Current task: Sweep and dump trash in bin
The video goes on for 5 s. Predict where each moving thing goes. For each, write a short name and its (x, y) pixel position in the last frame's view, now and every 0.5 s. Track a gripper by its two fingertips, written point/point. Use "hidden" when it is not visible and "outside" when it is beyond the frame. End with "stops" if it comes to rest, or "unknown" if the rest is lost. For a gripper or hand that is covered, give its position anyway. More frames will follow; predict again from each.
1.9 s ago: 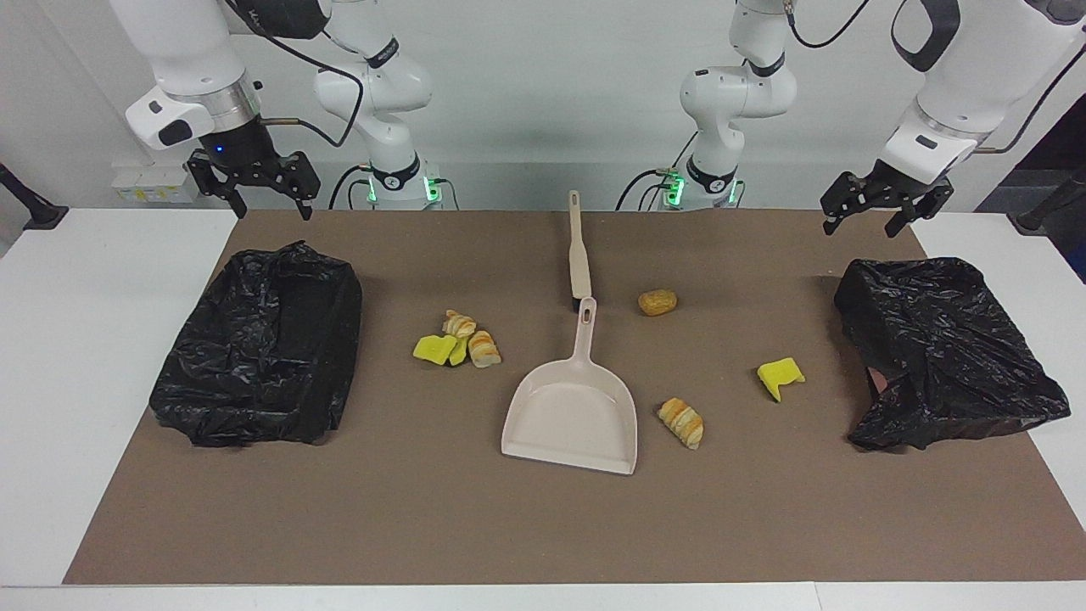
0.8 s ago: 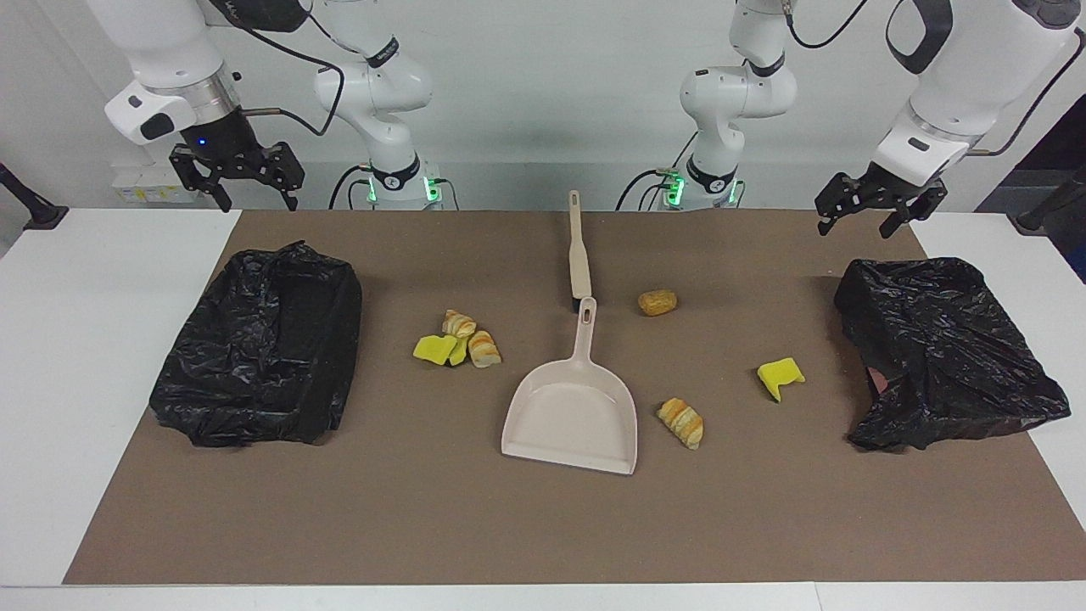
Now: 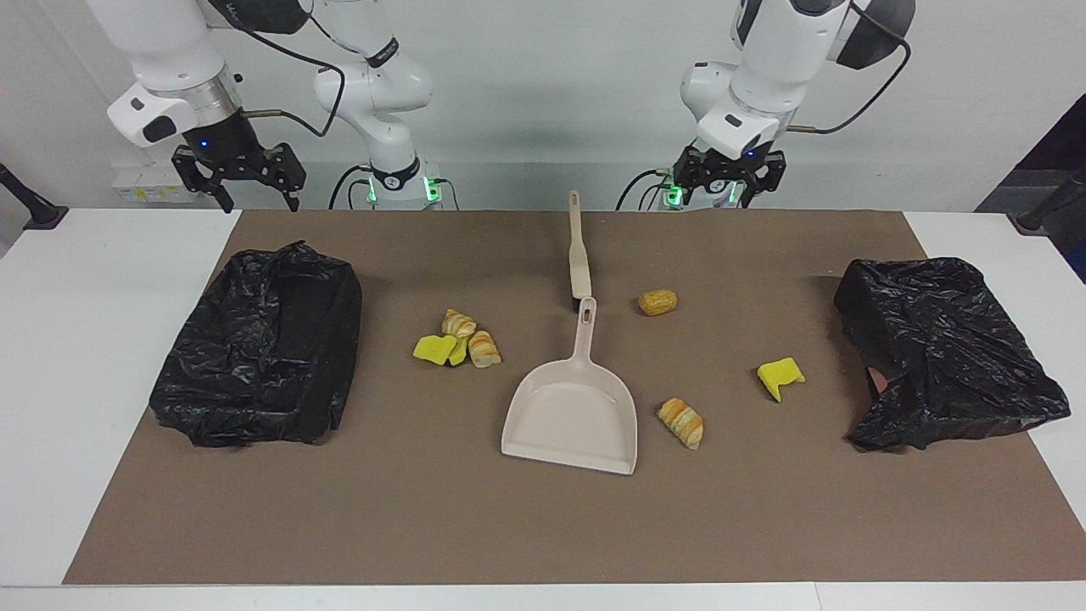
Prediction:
beige hand brush: (579, 256) (579, 256) (579, 256) (579, 256) (579, 256) (580, 256) (591, 256) (614, 262) (671, 279) (746, 302) (814, 320)
robot's left gripper: (690, 202)/(744, 204) (624, 176)/(674, 182) (594, 188)/(639, 195) (568, 211)/(610, 219) (559, 230)/(598, 236) (559, 229)/(595, 233) (574, 230)/(585, 231) (601, 226)/(612, 226) (652, 246)/(664, 245) (721, 273)/(733, 271) (793, 291)/(804, 289)
robot's right gripper: (232, 209)/(293, 208) (233, 208)/(294, 207) (234, 209)/(294, 207) (235, 209)/(295, 207) (236, 207)/(296, 206) (237, 206)/(296, 205) (237, 206)/(296, 204) (241, 206)/(301, 204) (350, 220)/(407, 221) (471, 276)/(522, 282) (547, 316)/(594, 322)

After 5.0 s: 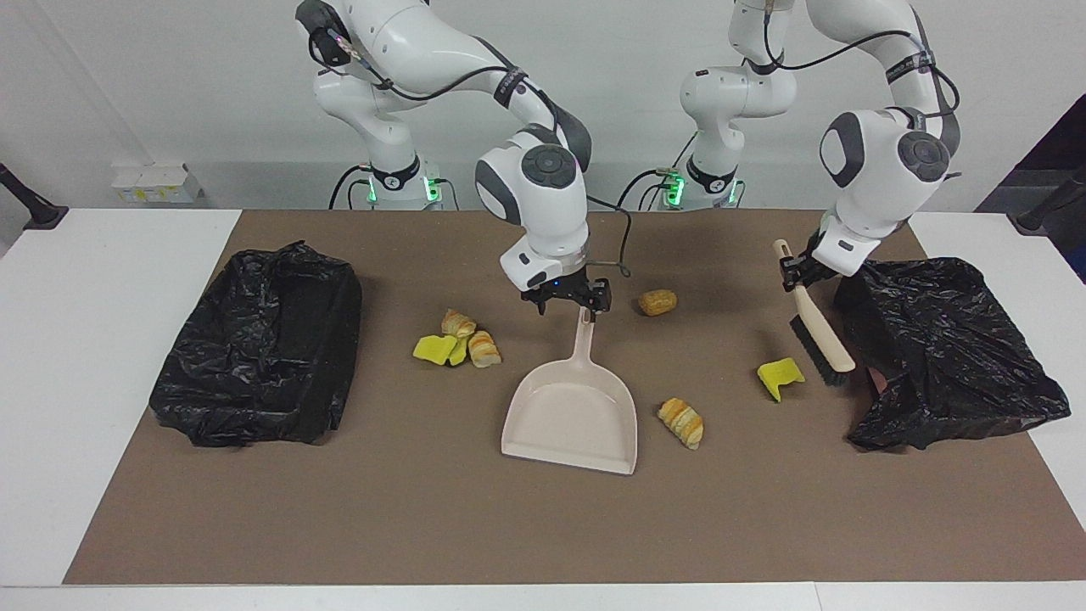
beige dustpan: (572, 406) (572, 406) (572, 406) (571, 406) (570, 383) (571, 342) (571, 316) stops
beige hand brush: (816, 319) (794, 332) (745, 335) (704, 327) (720, 335) (755, 365) (758, 394) (728, 401) (709, 381) (677, 346) (623, 311)
striped croissant: (680, 423) (680, 423) (680, 423) (680, 423) (680, 423) (680, 423) (680, 423) (680, 423) (659, 389) (639, 348) (569, 295)
yellow sponge scrap: (779, 375) (765, 373) (717, 362) (669, 349) (657, 345) (657, 345) (657, 345) (657, 345) (657, 343) (655, 327) (599, 296)
robot's left gripper: (788, 289)/(800, 287) (789, 305)/(800, 304) (736, 306)/(748, 308) (692, 292)/(703, 295) (717, 295)/(729, 298) (758, 325)/(771, 328) (763, 362)/(777, 366) (742, 366)/(755, 372) (733, 354)/(743, 363) (702, 322)/(711, 331) (646, 287)/(655, 295)
robot's right gripper: (544, 312)/(591, 319) (560, 326)/(606, 330) (560, 329)/(604, 332) (573, 335)/(588, 336) (554, 320)/(570, 319) (514, 285)/(526, 276) (499, 291)/(504, 278) stops

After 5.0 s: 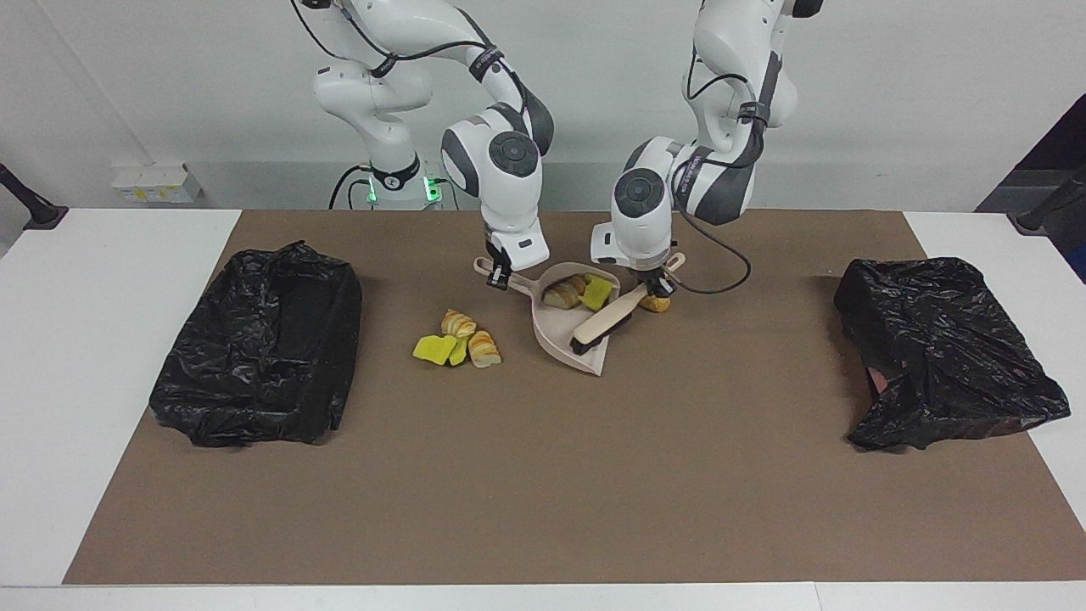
beige dustpan: (570, 311) (567, 305) (568, 300) (568, 297) (568, 297) (568, 297) (553, 302) (501, 304) (365, 296) (260, 284) (238, 283)
beige hand brush: (619, 309) (646, 299) (702, 291) (694, 285) (639, 276) (617, 283) (656, 298) (667, 293) (622, 269) (610, 270) (606, 269)
golden oval bread roll: (652, 300) (652, 297) (652, 297) (652, 297) (613, 288) (591, 286) (583, 296) (535, 301) (403, 291) (302, 282) (305, 294)
striped croissant: (565, 292) (562, 290) (565, 286) (565, 285) (559, 289) (555, 293) (538, 298) (482, 297) (348, 287) (245, 274) (252, 278)
yellow sponge scrap: (596, 294) (594, 288) (594, 281) (594, 279) (576, 276) (566, 275) (554, 279) (509, 280) (381, 267) (280, 258) (283, 263)
robot's left gripper: (645, 286)/(653, 294) (661, 262)/(672, 267) (694, 253)/(706, 252) (686, 252)/(697, 251) (615, 247)/(626, 248) (593, 250)/(604, 251) (651, 272)/(662, 271) (648, 265)/(660, 264) (603, 241)/(613, 240) (592, 243)/(606, 241) (603, 272)/(641, 263)
robot's right gripper: (501, 288)/(506, 276) (500, 287)/(504, 275) (503, 290)/(505, 278) (504, 289)/(506, 277) (504, 289)/(506, 277) (503, 289)/(505, 277) (496, 291)/(499, 279) (423, 276)/(430, 264) (277, 261)/(289, 249) (168, 243)/(181, 231) (142, 243)/(153, 230)

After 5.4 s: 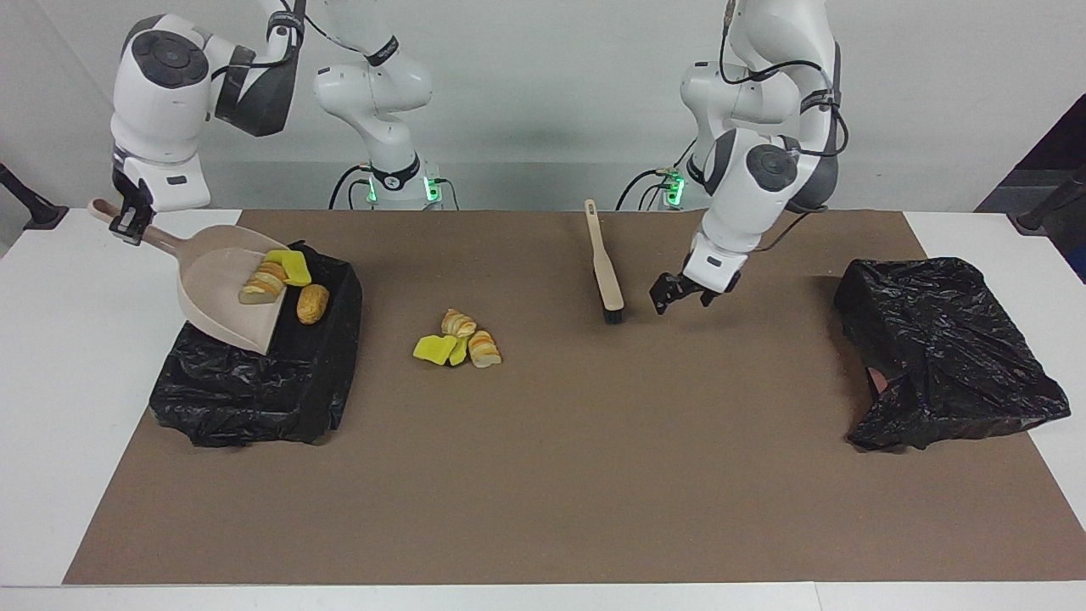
beige dustpan: (224, 282) (209, 272) (251, 263) (393, 289) (522, 332) (603, 393) (625, 425) stops
striped croissant: (263, 282) (280, 307) stops
robot's left gripper: (661, 312)/(702, 304) (745, 317)/(791, 311) (837, 297)/(885, 295) (824, 283)/(879, 285) (826, 240)/(883, 242) (822, 236)/(878, 239) (824, 237)/(882, 238) (824, 237)/(882, 238) (822, 237)/(879, 238) (778, 260)/(836, 265) (710, 307)/(765, 312)
robot's right gripper: (131, 241)/(140, 228) (117, 228)/(125, 214) (165, 189)/(181, 180) (346, 206)/(364, 202) (512, 249)/(529, 248) (587, 317)/(604, 315) (604, 351)/(620, 349) (605, 353)/(622, 352) (581, 326)/(627, 322) (581, 249)/(627, 243) (577, 243)/(616, 235)

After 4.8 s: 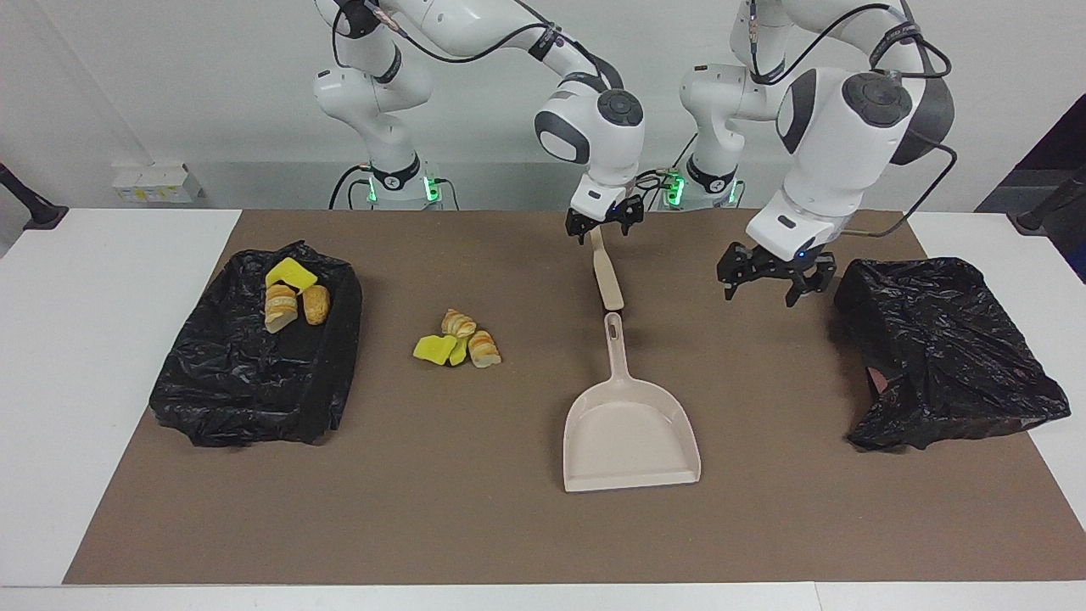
beige dustpan: (630, 428) (630, 428) (630, 428) (629, 429) (647, 430) (671, 411) (658, 380) (624, 353) (598, 335) (584, 325) (584, 332)
beige hand brush: (604, 268) (604, 268) (604, 268) (592, 263) (537, 263) (461, 286) (428, 308) (428, 318) (456, 319) (521, 301) (548, 280)
striped croissant: (458, 324) (458, 324) (458, 324) (458, 324) (458, 324) (458, 324) (458, 324) (458, 324) (485, 321) (545, 308) (582, 309)
striped croissant: (484, 350) (484, 350) (484, 350) (484, 350) (484, 350) (484, 350) (484, 350) (484, 350) (508, 350) (573, 332) (601, 342)
yellow sponge scrap: (434, 348) (434, 348) (434, 348) (434, 348) (434, 348) (434, 348) (437, 347) (442, 345) (473, 341) (539, 344) (570, 353)
yellow sponge scrap: (458, 350) (458, 350) (458, 350) (458, 350) (458, 350) (458, 350) (459, 350) (459, 350) (489, 347) (547, 325) (575, 323)
robot's left gripper: (734, 294)/(790, 300) (645, 334)/(696, 338) (598, 348)/(645, 349) (607, 352)/(624, 352) (631, 353)/(647, 354) (698, 329)/(715, 336) (738, 321)/(749, 335) (701, 314)/(707, 328) (667, 304)/(672, 317) (650, 297)/(654, 309) (653, 308)/(657, 320)
robot's right gripper: (582, 242)/(623, 234) (575, 238)/(612, 229) (582, 238)/(603, 233) (582, 234)/(593, 232) (534, 221)/(546, 221) (463, 240)/(476, 242) (400, 269)/(413, 270) (412, 280)/(424, 281) (454, 287)/(466, 288) (517, 273)/(528, 273) (547, 249)/(559, 248)

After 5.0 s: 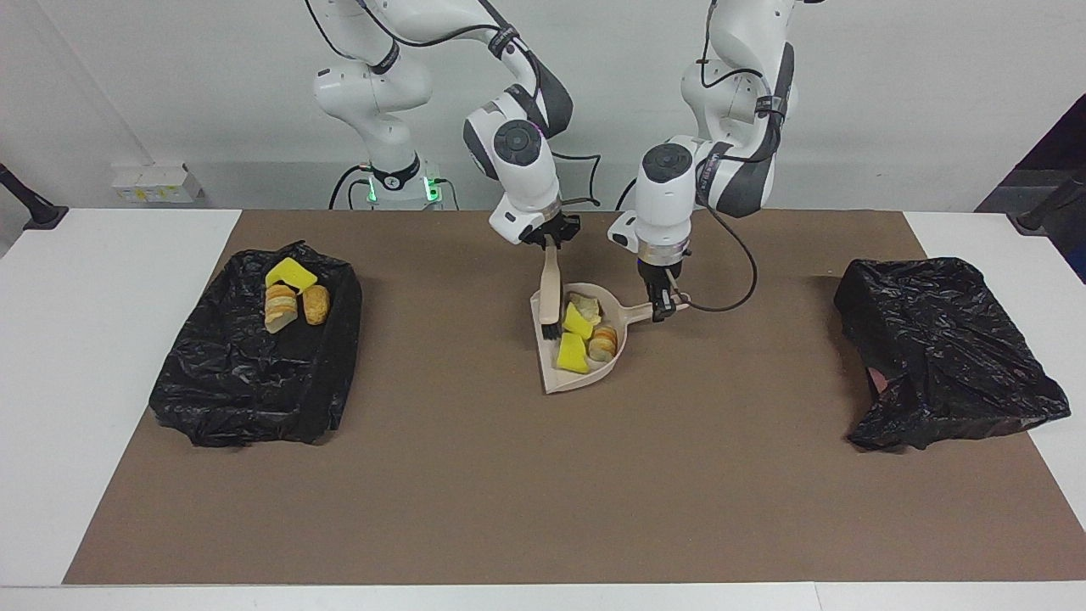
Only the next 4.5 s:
beige dustpan: (584, 333) (622, 344) (670, 353) (779, 341) (862, 328) (943, 303) (985, 311) (1025, 300) (1014, 296) (952, 326)
beige hand brush: (550, 278) (554, 254) (560, 235) (568, 249) (563, 257) stops
striped croissant: (584, 309) (622, 317) (669, 322) (772, 309) (852, 297) (931, 276) (958, 291) (908, 326) (910, 326) hidden
striped croissant: (602, 343) (642, 356) (692, 367) (803, 357) (888, 343) (970, 316) (1002, 324) (953, 352) (952, 353) hidden
yellow sponge scrap: (572, 353) (614, 368) (665, 379) (780, 370) (868, 356) (951, 332) (980, 347) (950, 378) (950, 378) hidden
yellow sponge scrap: (577, 322) (612, 335) (658, 345) (767, 335) (850, 321) (931, 300) (958, 315) (913, 350) (913, 350) hidden
robot's left gripper: (654, 309)/(658, 321) (683, 329)/(688, 341) (754, 330)/(761, 345) (864, 315)/(874, 331) (941, 300)/(952, 315) (1037, 265)/(1050, 278) outside outside outside (1017, 252)/(1038, 262)
robot's right gripper: (545, 247)/(557, 246) (524, 213)/(536, 213) (551, 204)/(562, 204) (557, 218)/(568, 218) (552, 225)/(563, 224) (549, 230)/(569, 229) (518, 251)/(560, 251) (414, 297)/(464, 301) (292, 283)/(350, 287) (236, 206)/(299, 209)

